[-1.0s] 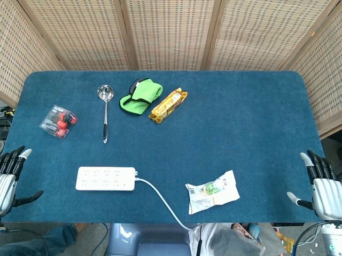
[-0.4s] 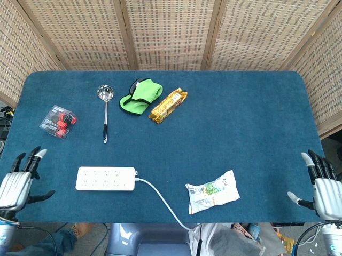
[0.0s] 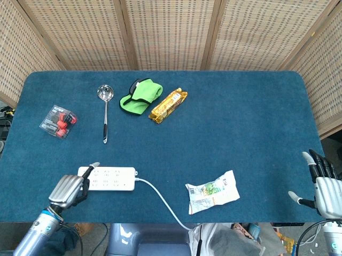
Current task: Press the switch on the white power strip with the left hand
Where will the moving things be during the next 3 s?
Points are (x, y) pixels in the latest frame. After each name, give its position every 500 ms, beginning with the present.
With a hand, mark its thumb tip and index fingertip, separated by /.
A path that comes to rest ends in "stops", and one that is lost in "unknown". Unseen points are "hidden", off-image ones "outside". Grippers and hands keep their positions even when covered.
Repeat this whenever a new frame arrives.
left robot hand: (87, 181)/(99, 163) (110, 189)/(121, 174) (113, 191)/(123, 180) (115, 190)/(125, 179) (115, 190)/(125, 179) (106, 188)/(113, 174) (69, 181)/(58, 149)

